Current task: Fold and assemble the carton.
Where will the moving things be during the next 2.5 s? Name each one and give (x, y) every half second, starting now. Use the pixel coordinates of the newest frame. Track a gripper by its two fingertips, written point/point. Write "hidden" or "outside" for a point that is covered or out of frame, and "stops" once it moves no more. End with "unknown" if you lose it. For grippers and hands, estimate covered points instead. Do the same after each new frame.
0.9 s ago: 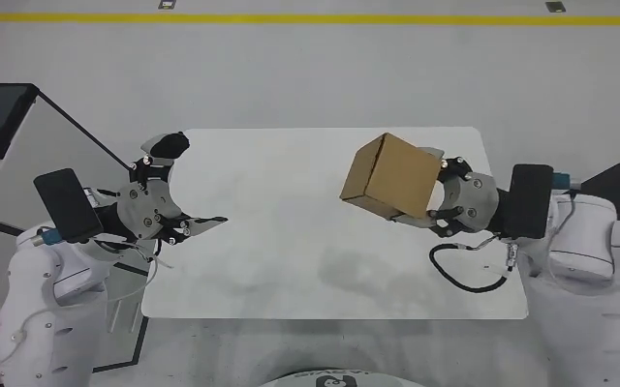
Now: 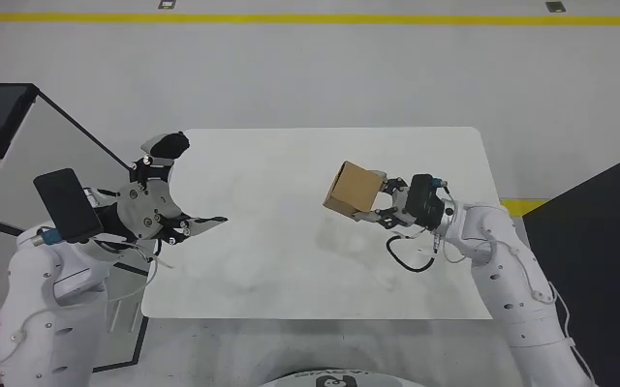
brown cardboard box: (353, 191) (348, 193) (344, 203) (341, 209) stops
robot's right gripper: (351, 212)/(363, 174) (345, 210)/(358, 180) (341, 220)/(353, 191) (339, 225)/(351, 197) (339, 227)/(350, 199) (341, 236)/(358, 191)

